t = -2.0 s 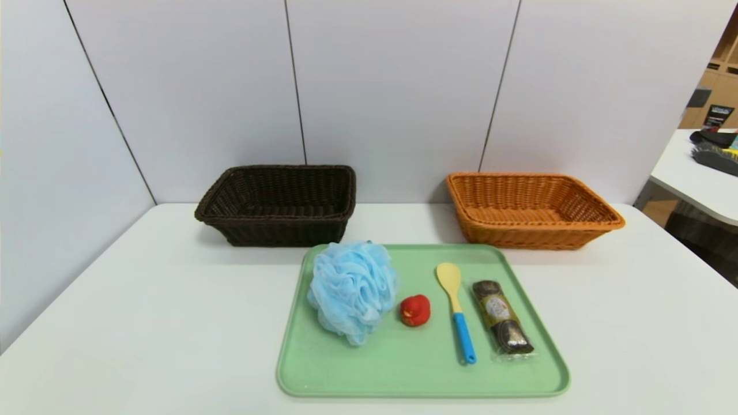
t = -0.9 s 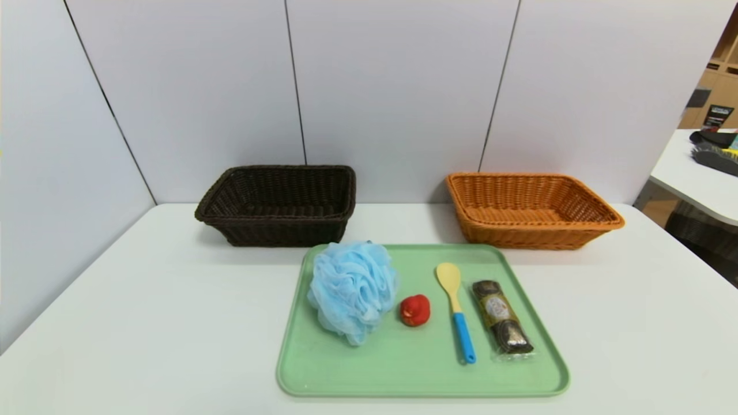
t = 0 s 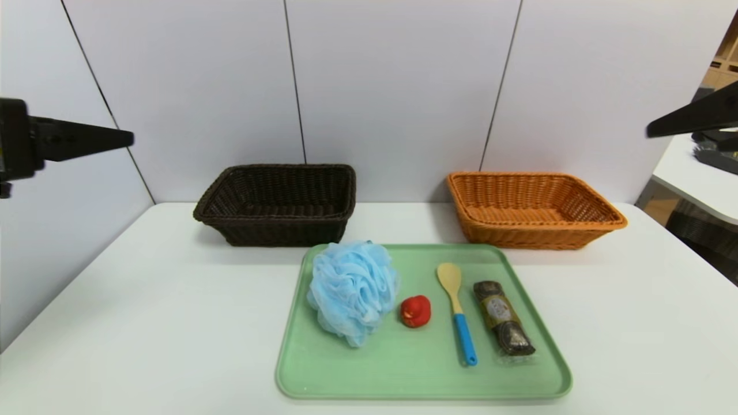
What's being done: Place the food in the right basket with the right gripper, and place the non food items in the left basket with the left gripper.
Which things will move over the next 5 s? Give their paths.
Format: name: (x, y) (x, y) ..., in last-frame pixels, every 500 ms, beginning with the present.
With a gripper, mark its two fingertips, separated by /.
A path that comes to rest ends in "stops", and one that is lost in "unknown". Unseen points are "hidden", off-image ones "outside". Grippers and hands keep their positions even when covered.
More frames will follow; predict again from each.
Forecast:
wrapped chocolate cake roll: (503, 318) (503, 318) (503, 318) (503, 318) (503, 318) (503, 318) (503, 318) (503, 318) (506, 318) (505, 300) (511, 238)
robot's left gripper: (41, 122)/(118, 131) (158, 203)/(221, 207) (186, 242)/(247, 248) (191, 246)/(251, 252) (190, 250)/(250, 257) (188, 255)/(248, 262) (186, 255)/(247, 262) (185, 255)/(245, 262) (183, 257)/(244, 264) (182, 257)/(243, 264) (174, 250)/(237, 257)
robot's right gripper: (671, 123)/(737, 136) (537, 235)/(608, 244) (507, 282)/(577, 284) (481, 306)/(548, 302) (473, 312)/(537, 307) (472, 316)/(536, 312) (473, 317)/(537, 313) (485, 316)/(524, 315) (503, 321)/(509, 320) (502, 309)/(508, 309) (500, 239)/(506, 239)

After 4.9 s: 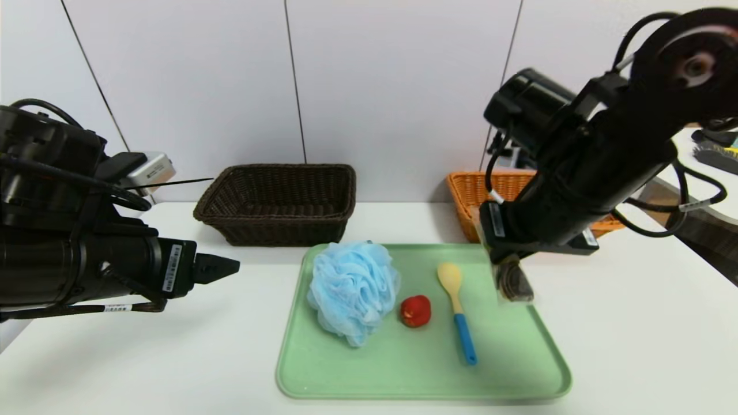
wrapped chocolate cake roll: (500, 259) (539, 178) (547, 173) (542, 180) (531, 204) (528, 212) stops
robot's left gripper: (170, 258)/(233, 265) (177, 242)/(239, 248) (178, 240)/(241, 246) (177, 241)/(240, 247) (179, 242)/(242, 248) (181, 235)/(244, 240) (227, 238)/(290, 249) (269, 254)/(331, 267) (309, 261)/(372, 274) (331, 263)/(390, 277) (339, 270)/(396, 285)
robot's right gripper: (500, 267)/(506, 267) (528, 168)/(533, 170) (549, 169)/(553, 172) (538, 174)/(541, 177) (541, 176)/(555, 190) (538, 167)/(569, 194) (508, 142)/(567, 159) (601, 215)/(681, 204) (642, 216)/(733, 211) (670, 225)/outside (675, 231)/outside

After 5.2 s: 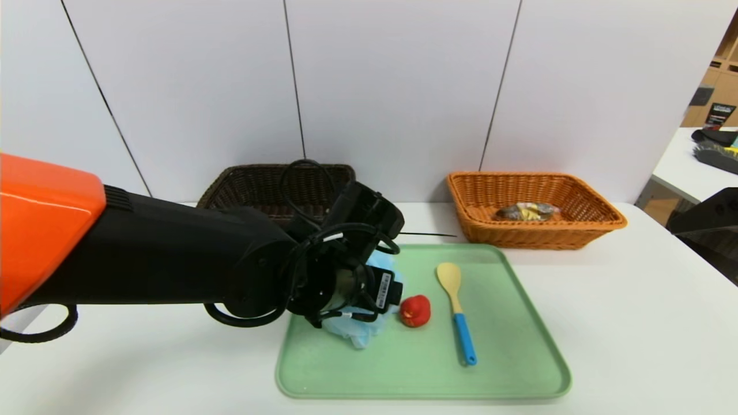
light blue bath pouf: (355, 294) (363, 296) (367, 297) (375, 293) (354, 258) (317, 207) (281, 156) (274, 160) (287, 181) (297, 194) (295, 195)
robot's left gripper: (340, 275)/(396, 290) (342, 283)/(397, 298) (353, 287)/(385, 296) (360, 283)/(382, 289) (375, 258)/(400, 264) (296, 147)/(319, 149) (263, 141)/(281, 142) (265, 167)/(283, 166) (257, 172)/(292, 170) (246, 165)/(290, 163) (238, 182)/(295, 177)
robot's right gripper: (677, 231)/outside (684, 232)/outside (691, 237)/outside (699, 248)/outside (697, 262)/outside (705, 264)/outside (712, 265)/outside (719, 270)/outside (718, 274)/outside (720, 284)/outside (672, 269)/outside

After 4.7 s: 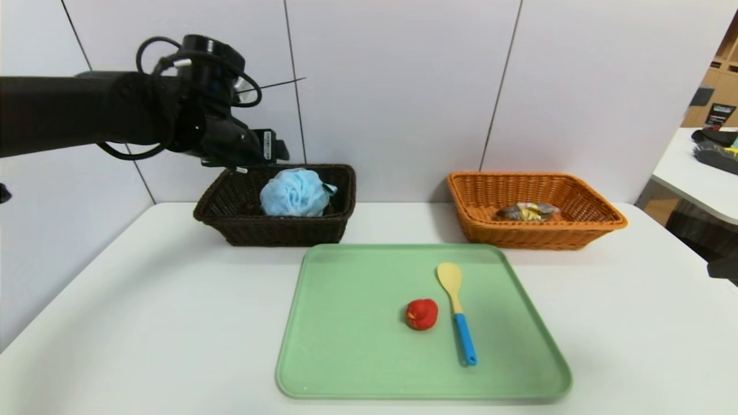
robot's left gripper: (239, 158)/(287, 156) (245, 210)/(306, 209) (253, 243)/(319, 251) stops
robot's right gripper: (714, 273)/outside (636, 276)/(734, 290) (515, 294)/(604, 318) (465, 319)/(546, 342) (449, 324)/(524, 337) (455, 324)/(527, 333) (455, 322)/(524, 328) (449, 320)/(516, 324) stops

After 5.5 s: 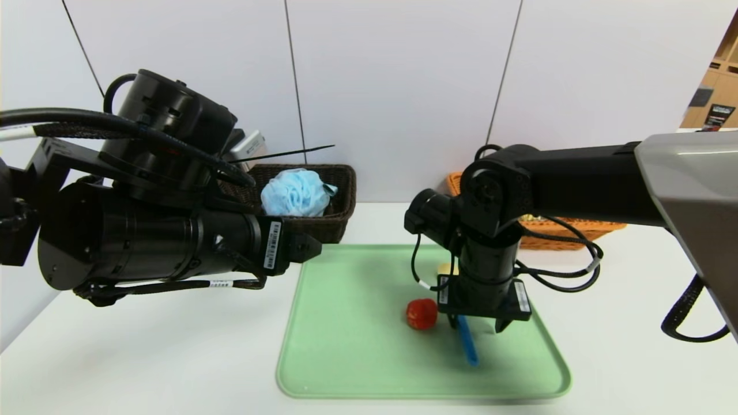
wooden spoon with blue handle: (457, 309) (458, 302) (459, 294) (450, 262) (400, 133) (364, 117) (331, 118) (280, 212) hidden hidden hidden
robot's left gripper: (250, 238)/(316, 246) (246, 236)/(313, 243) (244, 235)/(311, 242) (241, 240)/(308, 247) (242, 241)/(309, 249) (241, 241)/(308, 250) (248, 238)/(314, 247) (250, 240)/(315, 249) (269, 232)/(337, 244) (331, 241)/(400, 259) (365, 267)/(427, 307)
robot's right gripper: (460, 327)/(497, 329) (475, 331)/(477, 331) (467, 334)/(470, 334) (458, 303)/(461, 303) (396, 163)/(398, 164) (342, 114)/(344, 114) (325, 139)/(329, 139) (310, 151)/(342, 151) (323, 108)/(373, 110) (462, 77)/(528, 77) (603, 112)/(686, 118)

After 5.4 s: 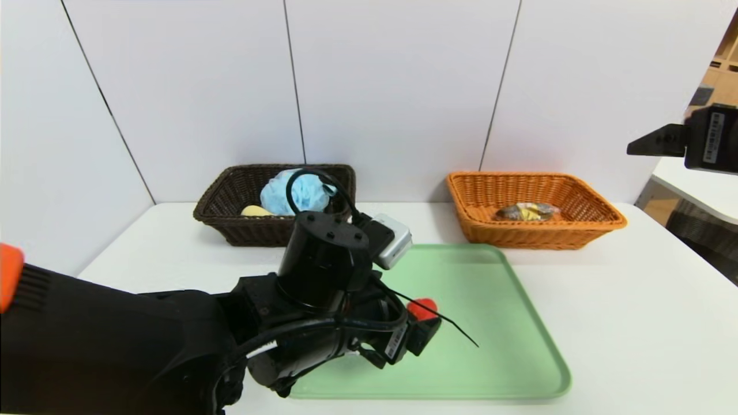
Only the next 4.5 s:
red rubber duck: (422, 314) (422, 314) (422, 314) (422, 314) (422, 314) (422, 314) (424, 315) (427, 316) (429, 311) (432, 299)
robot's left gripper: (382, 278)/(438, 319) (391, 290)/(443, 330) (401, 298)/(452, 338) (406, 297)/(457, 337) (408, 295)/(459, 334) (409, 296)/(459, 334) (409, 295)/(460, 333) (413, 299)/(454, 330) (422, 307)/(443, 323) (425, 291)/(446, 306)
robot's right gripper: (633, 153)/(722, 161) (662, 164)/outside (672, 173)/outside (678, 170)/outside (683, 169)/outside (683, 164)/outside stops

